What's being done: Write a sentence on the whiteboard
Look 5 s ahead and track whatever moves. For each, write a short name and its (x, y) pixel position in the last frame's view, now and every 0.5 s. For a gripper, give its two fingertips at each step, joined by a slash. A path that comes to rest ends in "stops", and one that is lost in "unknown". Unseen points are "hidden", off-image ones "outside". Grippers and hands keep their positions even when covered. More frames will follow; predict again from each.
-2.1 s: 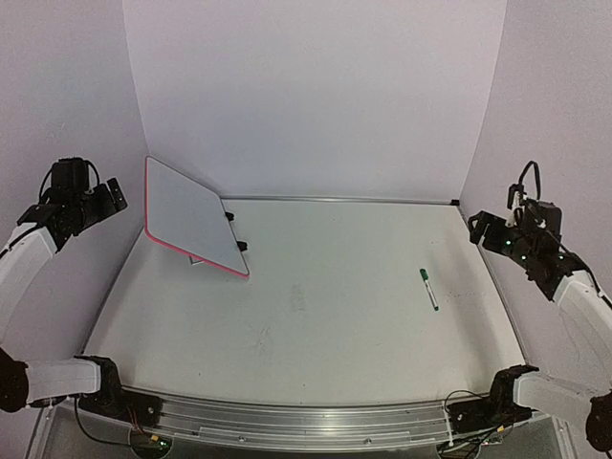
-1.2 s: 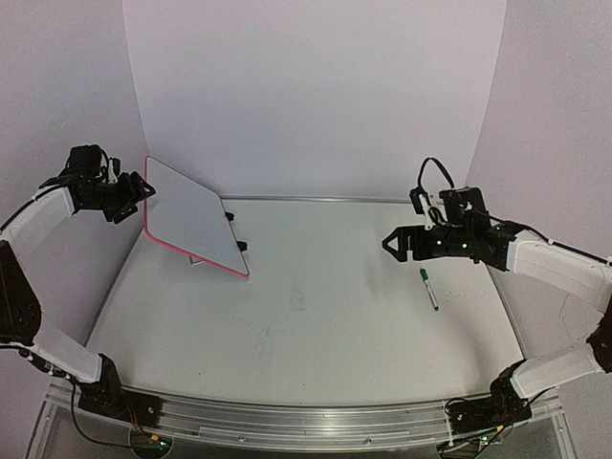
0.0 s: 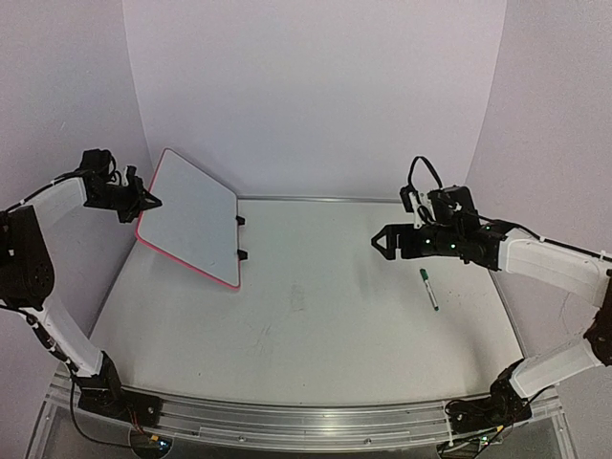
pink-framed whiteboard: (193, 218) (214, 222) (236, 232) (251, 239) (252, 239) (253, 237) (262, 229) (292, 228) (314, 229) (317, 235) (319, 239)
left gripper: (161, 205)/(160, 202) (184, 203)/(183, 200) (205, 212)/(205, 209) (223, 221)/(223, 217) (225, 219)/(224, 216) (223, 212)/(223, 209) (196, 168)/(196, 165) (184, 179)/(184, 176) (175, 188)/(176, 185) stops
right gripper: (372, 244)/(372, 240) (338, 259)/(337, 255) (311, 279)/(311, 274) (289, 298)/(289, 293) (287, 297)/(287, 292) (286, 297)/(287, 291) (287, 292)/(287, 286) (287, 294)/(287, 289) (289, 298)/(288, 292) (294, 307)/(292, 301) (310, 312)/(306, 307)

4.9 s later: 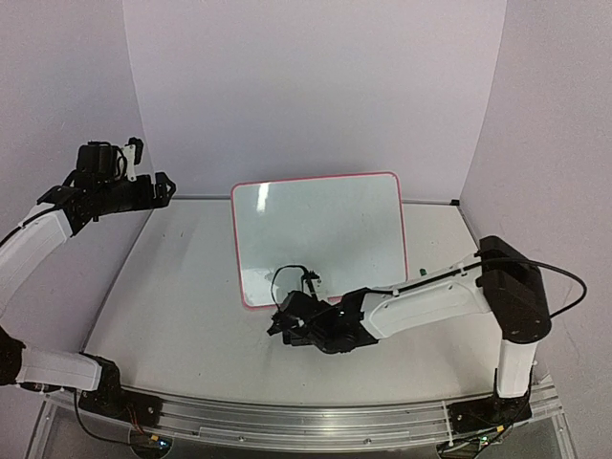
white marker pen: (429, 290) (429, 290) (429, 290) (429, 290) (430, 289) (435, 275) (405, 256) (315, 294) (289, 288) stops
green marker cap: (424, 274) (424, 274) (424, 274) (424, 274) hidden hidden (399, 235) (296, 273) (270, 269) stops
left gripper: (174, 189)/(175, 186) (178, 198)/(179, 195) (182, 206)/(183, 203) (186, 214)/(186, 211) (191, 222)/(191, 218) (195, 230)/(195, 226) (208, 239)/(208, 236) (234, 249)/(234, 245) (264, 260)/(264, 255) (275, 272)/(275, 267) (277, 267)/(277, 261)
right gripper: (297, 314)/(295, 308) (343, 308)/(339, 303) (388, 302)/(383, 298) (433, 296)/(427, 293) (434, 294)/(427, 292) (437, 281)/(432, 279) (405, 269)/(405, 263) (320, 306)/(321, 298) (295, 300)/(296, 294) stops

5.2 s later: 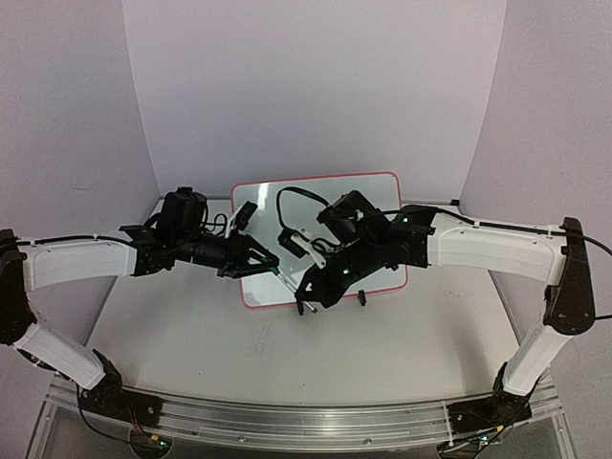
white marker pen: (289, 284) (287, 277) (273, 246) (271, 233) (268, 235) (267, 236) (267, 238) (278, 245) (299, 249) (320, 248) (317, 254)
green marker cap: (269, 265) (267, 259) (250, 232) (244, 220) (243, 223) (242, 222) (242, 222) (223, 211) (210, 238) (222, 314) (229, 322)
left gripper: (277, 265)/(277, 259) (271, 258)/(272, 252) (251, 232)/(253, 225) (245, 220)/(247, 212) (244, 222)/(246, 214) (243, 221)/(245, 214) (243, 221)/(245, 214) (224, 210)/(226, 203) (211, 237)/(212, 230) (224, 313)/(225, 307) (227, 320)/(230, 315)
right gripper: (296, 297)/(299, 292) (295, 294)/(298, 287) (283, 256)/(283, 250) (263, 236)/(264, 229) (259, 235)/(260, 230) (259, 239)/(260, 232) (260, 240)/(261, 234) (271, 249)/(273, 242) (293, 255)/(295, 249) (313, 255)/(315, 248) (311, 260)/(312, 253)

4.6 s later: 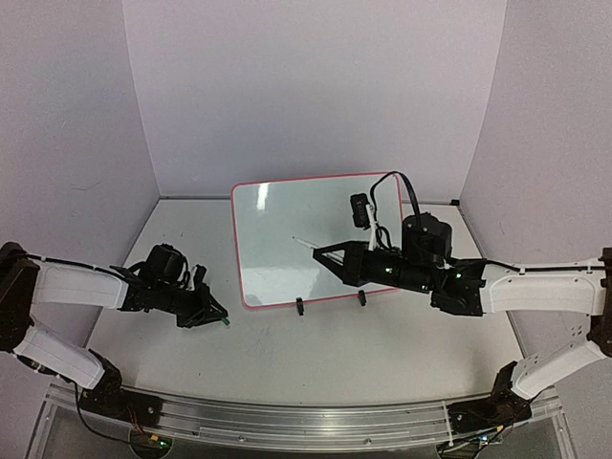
white marker pen: (319, 250) (317, 255) (315, 257) (317, 254) (315, 254) (312, 256) (309, 259) (285, 239) (267, 229) (265, 218) (265, 215)
left gripper: (225, 317)/(227, 312) (228, 321)/(231, 316) (229, 317)/(230, 312) (227, 235)/(227, 231) (239, 212)/(239, 208) (237, 209)/(237, 205) (233, 210)/(233, 206) (229, 216)/(229, 211) stops
right gripper: (313, 256)/(315, 250) (310, 261)/(311, 254) (309, 264)/(310, 257) (310, 260)/(311, 253) (308, 260)/(309, 253) (305, 262)/(306, 256) (302, 265)/(303, 258) (277, 246)/(278, 239) (258, 232)/(259, 227) (257, 221)/(258, 215) (256, 217)/(258, 211)

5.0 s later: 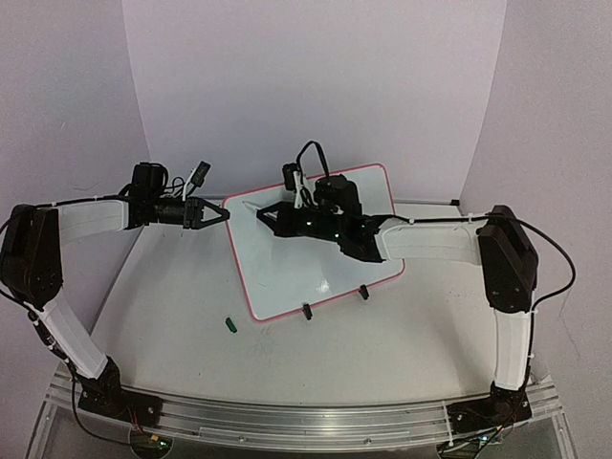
white marker pen: (265, 214) (260, 228) (261, 236) (268, 233) (272, 225) (272, 224) (268, 224) (266, 231) (269, 239) (272, 231) (273, 226)
right gripper: (256, 216)/(258, 210) (252, 231)/(253, 225) (254, 240)/(255, 234) (261, 236)/(262, 230) (266, 229)/(267, 223) (266, 227)/(267, 221) (262, 227)/(263, 222) (259, 234)/(260, 228) (262, 242)/(262, 237) (264, 235)/(265, 229) (266, 230)/(267, 224)

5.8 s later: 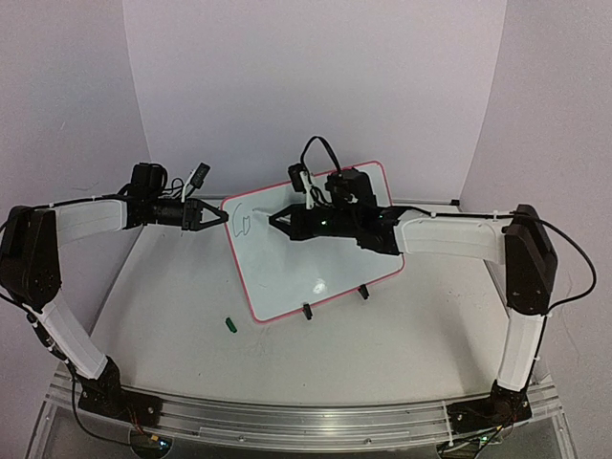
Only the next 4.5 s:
white marker pen: (275, 219) (274, 222) (276, 233) (278, 232) (279, 225) (280, 222) (281, 230) (288, 224) (284, 213) (283, 216)
right gripper: (269, 223)/(270, 217) (267, 226)/(268, 220) (269, 237)/(270, 232) (272, 236)/(273, 230) (273, 229)/(273, 223) (274, 225)/(274, 220) (274, 234)/(275, 229) (282, 228)/(283, 222) (277, 216)/(278, 210) (277, 220)/(278, 214)

